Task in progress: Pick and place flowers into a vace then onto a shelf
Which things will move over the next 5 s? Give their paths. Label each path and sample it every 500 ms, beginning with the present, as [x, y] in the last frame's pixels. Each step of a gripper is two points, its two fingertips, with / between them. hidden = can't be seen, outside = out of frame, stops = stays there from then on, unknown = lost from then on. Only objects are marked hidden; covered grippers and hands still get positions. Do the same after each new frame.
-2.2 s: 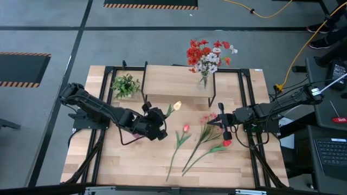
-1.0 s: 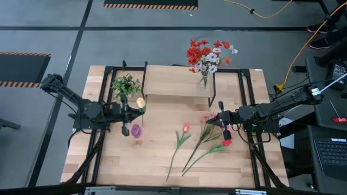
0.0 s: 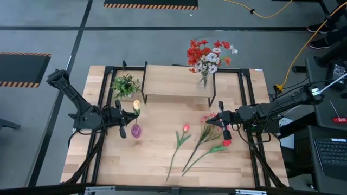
pale yellow tulip: [137, 111] [136, 112] [141, 112] [148, 111] [158, 110] [161, 110] [155, 112] [148, 115] [147, 119] [145, 126] [148, 129]
purple glass vase: [137, 133] [137, 133] [142, 131] [150, 128] [157, 126] [161, 125] stops
robot's left gripper: [139, 115]/[139, 115] [139, 115]/[139, 115] [144, 116]/[144, 117] [151, 114]/[151, 114] [163, 113]/[163, 113] [164, 114]/[164, 114] [164, 113]/[164, 114] [164, 113]/[164, 116] [160, 116]/[160, 120] [152, 121]/[152, 126] [148, 120]/[148, 124]

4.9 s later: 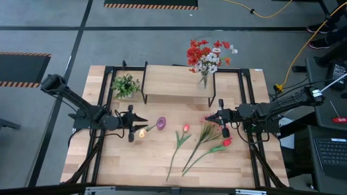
red tulip: [209, 154] [209, 154] [209, 154] [209, 154] [209, 154] [209, 154] [209, 154] [209, 154] [208, 153] [209, 149] [211, 135]
robot's left gripper: [148, 121]/[148, 125] [146, 118]/[147, 120] [146, 119]/[146, 119] [146, 118]/[146, 119] [146, 116]/[146, 116] [146, 116]/[146, 116] [146, 118]/[146, 118] [146, 120]/[146, 120] [146, 120]/[146, 120] [147, 120]/[147, 120] [148, 124]/[148, 124]
robot's right gripper: [206, 119]/[205, 119] [206, 120]/[205, 119] [205, 123]/[205, 122] [202, 131]/[202, 131] [204, 140]/[204, 140] [207, 144]/[206, 141] [207, 156]/[206, 150] [209, 157]/[207, 151] [209, 153]/[209, 153] [211, 149]/[211, 148] [208, 132]/[208, 132]

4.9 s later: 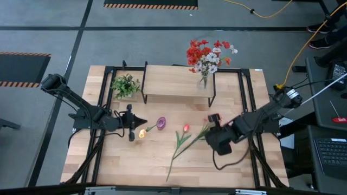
red tulip: [213, 138] [204, 124] [200, 111] [189, 105] [181, 104] [177, 104] [175, 103] [175, 103] [174, 101] [174, 100] [177, 97]
robot's left gripper: [148, 121]/[148, 122] [147, 123]/[147, 123] [154, 111]/[154, 111] [163, 107]/[163, 107] [173, 107]/[173, 111] [175, 105]/[175, 111] [174, 103]/[174, 109] [173, 99]/[173, 105] [173, 102]/[173, 102] [173, 100]/[173, 100] [172, 99]/[172, 99]
robot's right gripper: [210, 135]/[210, 135] [205, 122]/[205, 122] [205, 109]/[205, 109] [198, 103]/[198, 103] [192, 101]/[192, 101] [184, 101]/[184, 101] [184, 101]/[184, 101] [184, 102]/[184, 102] [182, 102]/[182, 102] [181, 106]/[181, 100] [181, 101]/[181, 94]

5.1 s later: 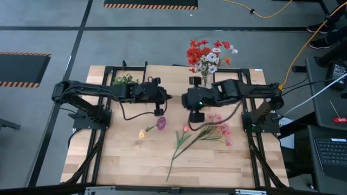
red tulip: [177, 96] [184, 91] [187, 102] [185, 105] [187, 105] [189, 106] [190, 105] [190, 105] [186, 106] [184, 107] [183, 108]
robot's left gripper: [172, 97]/[172, 97] [173, 92]/[173, 92] [174, 102]/[174, 102] [175, 104]/[175, 104] [179, 106]/[179, 106] [179, 103]/[179, 103] [180, 103]/[180, 103] [180, 103]/[180, 104] [180, 103]/[180, 107] [182, 105]/[181, 111] [178, 102]/[178, 108]
robot's right gripper: [183, 102]/[183, 97] [196, 115]/[196, 114] [194, 122]/[194, 122] [192, 118]/[192, 117] [187, 111]/[187, 108] [186, 109]/[186, 102] [180, 106]/[180, 99] [180, 105]/[180, 104] [177, 106]/[177, 106] [174, 107]/[174, 107] [174, 107]/[174, 107]

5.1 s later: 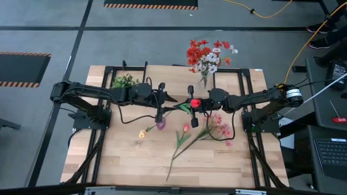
red tulip: [183, 108] [183, 108] [183, 108] [179, 105] [165, 105] [155, 107] [159, 111] [165, 111] [169, 109] [169, 110] [173, 110]
robot's left gripper: [178, 102]/[177, 108] [177, 104]/[177, 108] [177, 107]/[177, 107] [174, 104]/[174, 104] [164, 106]/[164, 106] [159, 109]/[159, 109] [162, 112]/[162, 112] [165, 115]/[165, 115] [166, 114]/[166, 114] [166, 116]/[166, 116] [166, 116]/[166, 117]
robot's right gripper: [174, 107]/[174, 107] [174, 107]/[174, 107] [174, 108]/[174, 107] [176, 109]/[175, 104] [182, 106]/[182, 105] [186, 117]/[186, 117] [189, 119]/[189, 119] stops

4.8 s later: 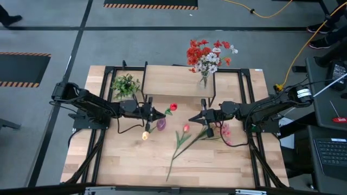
red tulip: [169, 111] [179, 108] [163, 96] [173, 98] stops
robot's left gripper: [166, 116]/[166, 116] [165, 117]/[165, 119] [165, 114]/[165, 116] [164, 113]/[164, 115] [164, 113]/[164, 114] [164, 113]/[164, 114] [164, 113]/[164, 114] [164, 112]/[164, 113] [164, 109]/[164, 110] stops
robot's right gripper: [189, 120]/[189, 120] [189, 120]/[189, 120] [189, 121]/[189, 121] [188, 120]/[188, 120] [190, 124]/[190, 124] [194, 125]/[194, 124] [194, 126]/[193, 123] [192, 130]/[191, 126] [200, 139]/[199, 135] stops

